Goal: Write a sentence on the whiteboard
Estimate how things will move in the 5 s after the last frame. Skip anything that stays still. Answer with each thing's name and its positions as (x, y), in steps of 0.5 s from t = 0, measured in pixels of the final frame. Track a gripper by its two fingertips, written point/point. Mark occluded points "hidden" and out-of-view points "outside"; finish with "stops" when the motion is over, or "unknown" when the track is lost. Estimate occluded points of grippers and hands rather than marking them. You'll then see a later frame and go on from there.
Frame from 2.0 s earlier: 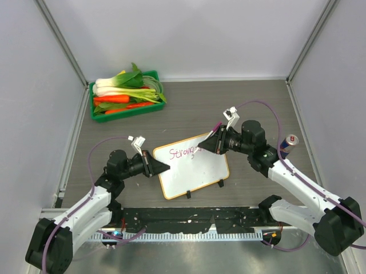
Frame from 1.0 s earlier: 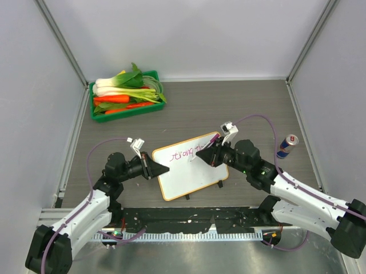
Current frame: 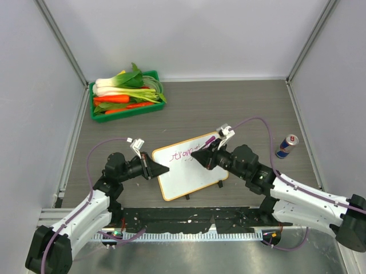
white marker with pink cap: (200, 148) (184, 163) (184, 163) (184, 164) (184, 164) (185, 160) (184, 158) (185, 158) (186, 159) stops
robot's right gripper: (193, 153)/(194, 152) (178, 166)/(179, 165) (179, 163)/(180, 162) (178, 164)/(180, 163) (178, 169)/(179, 168) (178, 161)/(180, 161) (178, 161)/(180, 160) (179, 161)/(181, 160) (181, 162)/(183, 161) (180, 164)/(181, 163) (184, 163)/(185, 162)

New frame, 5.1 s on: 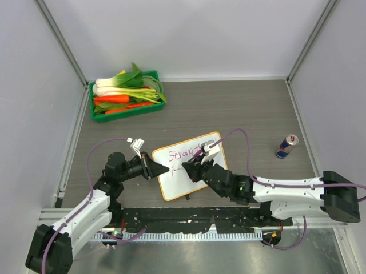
white marker with pink cap: (189, 161) (188, 160) (186, 159) (187, 161) (191, 162) (195, 159) (198, 156) (197, 157) (196, 158) (198, 158) (199, 157)
robot's right gripper: (184, 163)/(186, 162) (183, 160)/(184, 160) (181, 161)/(182, 160) (181, 165)/(183, 164) (185, 166)/(187, 165) (189, 161)/(191, 161) (194, 158)/(195, 158) (191, 160)/(192, 159) (190, 163)/(192, 162) (193, 160)/(195, 160) (193, 159)/(195, 159)

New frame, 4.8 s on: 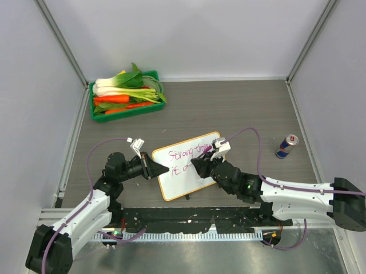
white marker with pink cap: (200, 156) (198, 159) (201, 159) (203, 152) (202, 152) (202, 156) (204, 157) (205, 156) (206, 154) (206, 153) (206, 157)
robot's right gripper: (194, 159)/(195, 159) (193, 162)/(194, 161) (195, 162)/(197, 162) (197, 155)/(199, 154) (197, 155)/(199, 154) (197, 159)/(198, 159) (198, 161)/(199, 161) (201, 156)/(202, 155) (201, 154)/(202, 153) (201, 156)/(203, 156) (200, 160)/(202, 160)

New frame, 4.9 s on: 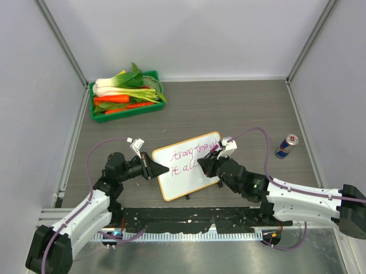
white marker with pink cap: (205, 156) (208, 157) (210, 156) (211, 155) (213, 156) (217, 158) (220, 163) (225, 174) (227, 183) (228, 186) (229, 187)
robot's left gripper: (167, 168)/(168, 168) (167, 168)/(168, 168) (167, 168)/(168, 168) (167, 168)/(168, 168) (167, 168)/(167, 168) (159, 169)/(166, 170) (147, 164)/(160, 165) (143, 151)/(157, 148) (147, 148)/(162, 146) (148, 147)/(163, 145) (144, 143)/(159, 138)
robot's right gripper: (200, 159)/(202, 159) (202, 161)/(204, 161) (206, 157)/(207, 157) (205, 159)/(207, 158) (208, 157)/(209, 157) (211, 160)/(213, 160) (214, 166)/(216, 166) (218, 182)/(219, 182) (221, 189)/(224, 189) (221, 183)/(234, 188) (218, 172)/(232, 174)

